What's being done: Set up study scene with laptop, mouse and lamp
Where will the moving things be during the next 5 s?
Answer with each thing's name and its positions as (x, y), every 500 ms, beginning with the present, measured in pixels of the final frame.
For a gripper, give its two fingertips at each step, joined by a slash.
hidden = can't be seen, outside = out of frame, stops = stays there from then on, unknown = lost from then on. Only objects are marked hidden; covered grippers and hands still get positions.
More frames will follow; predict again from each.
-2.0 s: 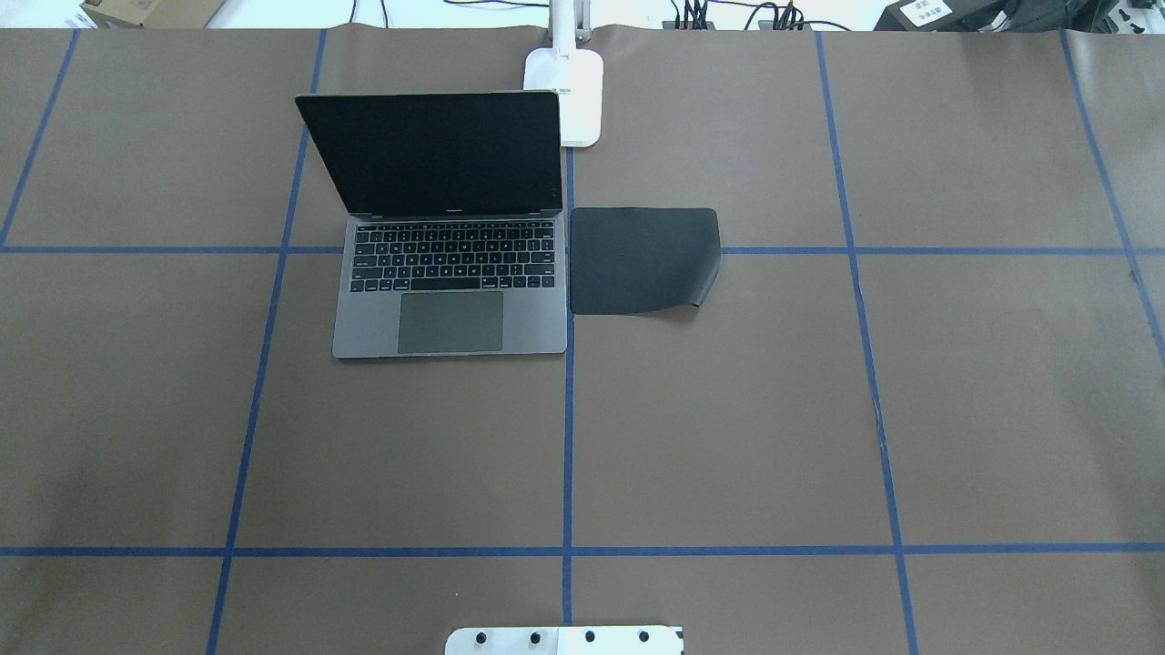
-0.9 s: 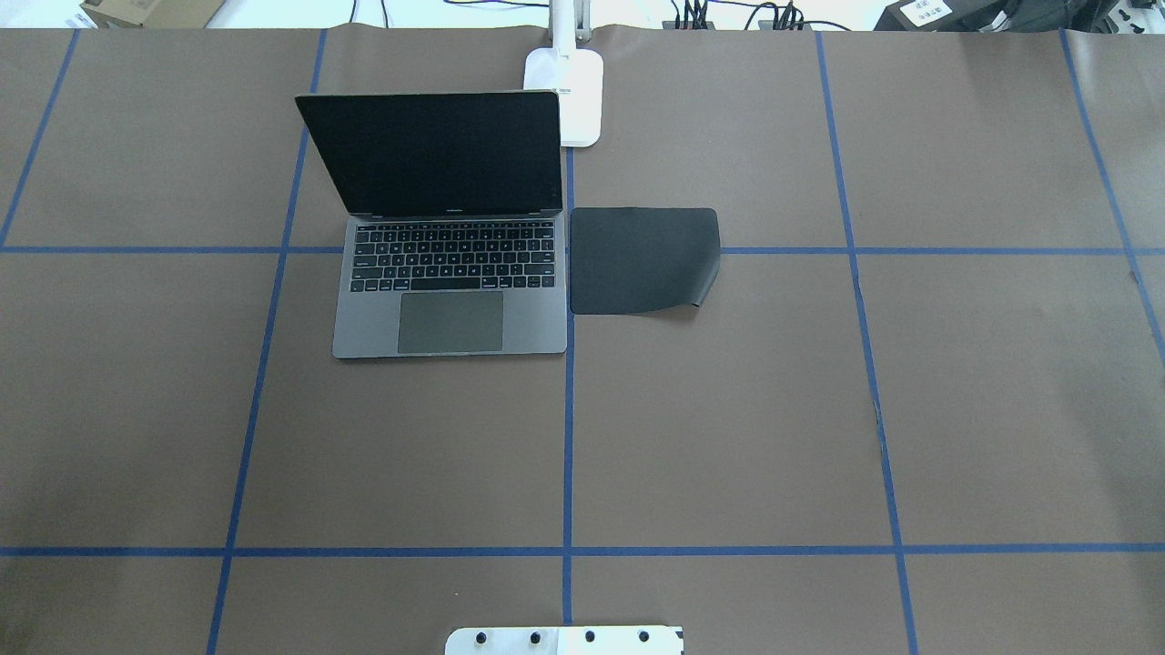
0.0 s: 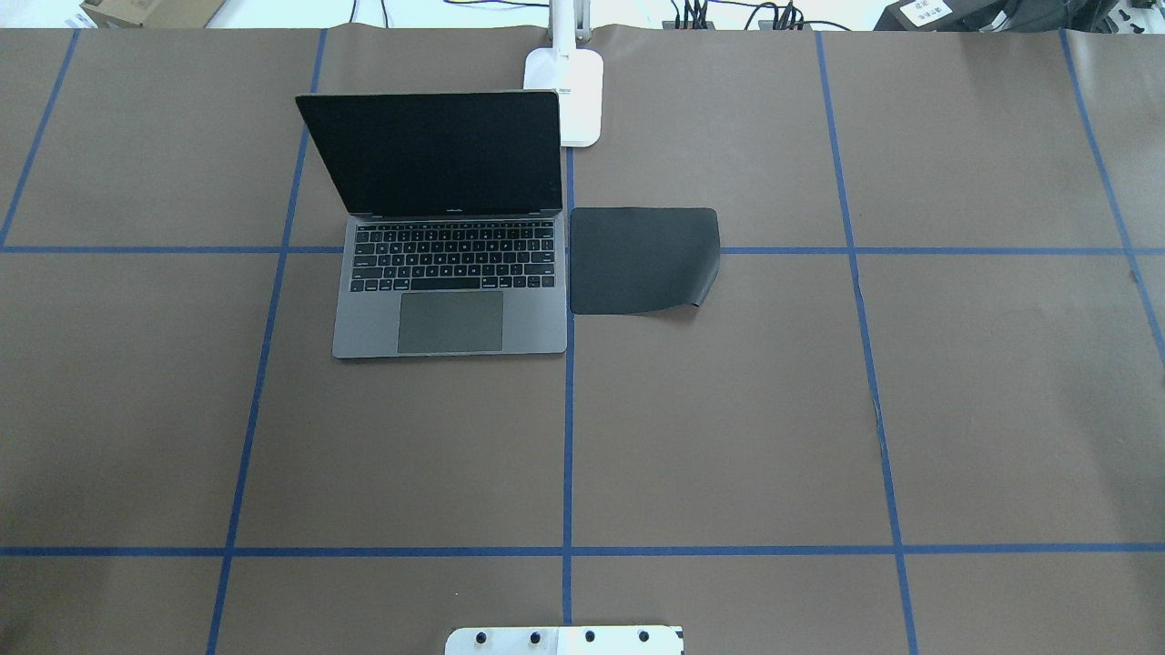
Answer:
white computer mouse: hidden hidden hidden hidden (4, 650) (37, 650) (143, 599) (264, 516) (390, 432) (471, 377) (553, 302)
robot's left gripper: outside outside outside outside outside outside (121, 621)/(165, 620) (243, 536)/(290, 532) (380, 446)/(430, 439) (486, 364)/(535, 354) (546, 301)/(593, 291)

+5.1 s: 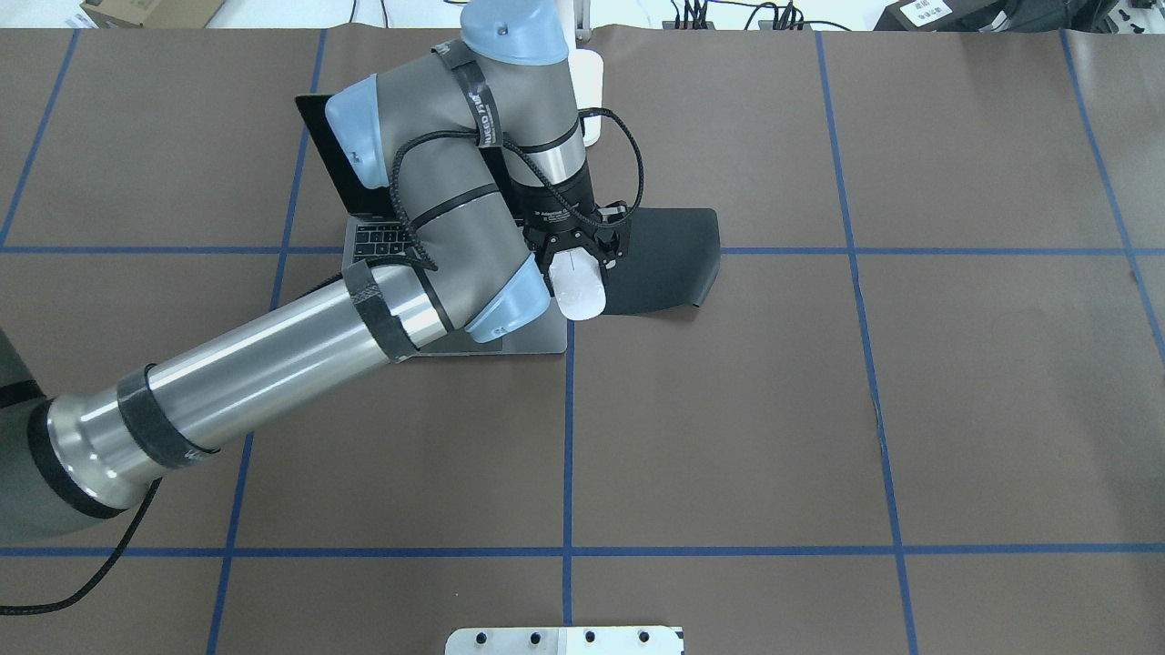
white computer mouse: (575, 280) (602, 246) (608, 232) (610, 235) hidden hidden (595, 237) stops
robot's left gripper: (554, 289)/(602, 279) (578, 250)/(624, 241) (583, 237)/(626, 228) (585, 242)/(628, 234) (584, 242)/(635, 233) (586, 235)/(651, 224) (533, 222)/(606, 213) (320, 198)/(397, 205) (61, 147)/(136, 172) outside outside
robot's right gripper: outside outside outside outside outside outside outside outside outside outside (1153, 193)/outside

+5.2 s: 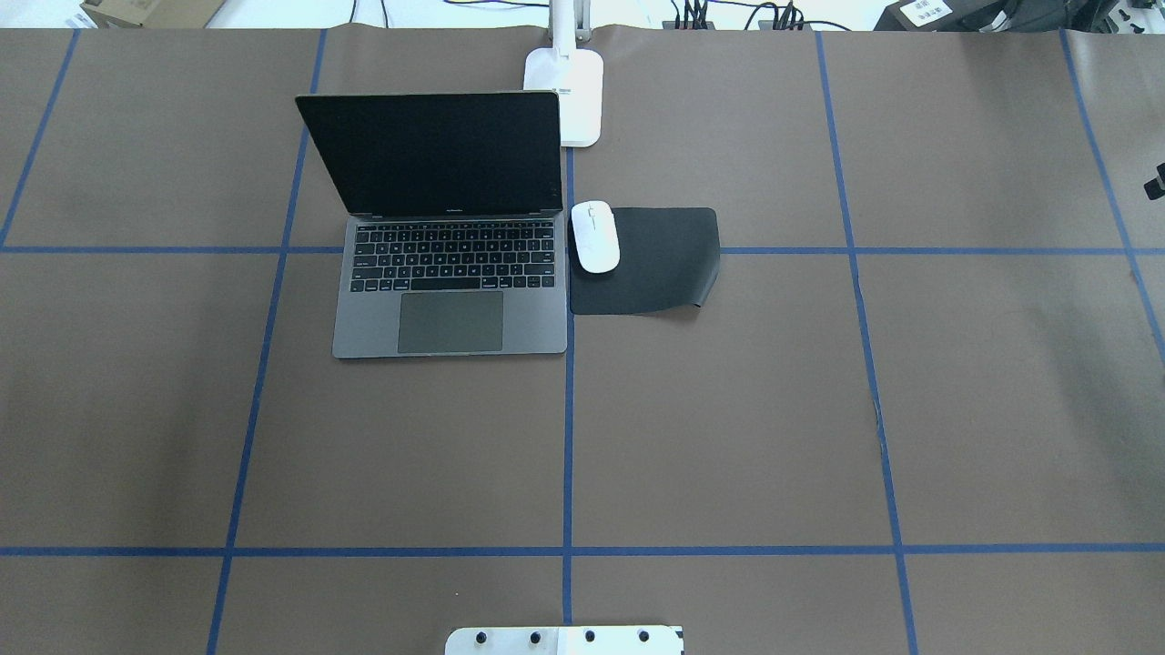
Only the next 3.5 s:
robot's right gripper: (1146, 188)/outside outside outside outside outside outside outside outside

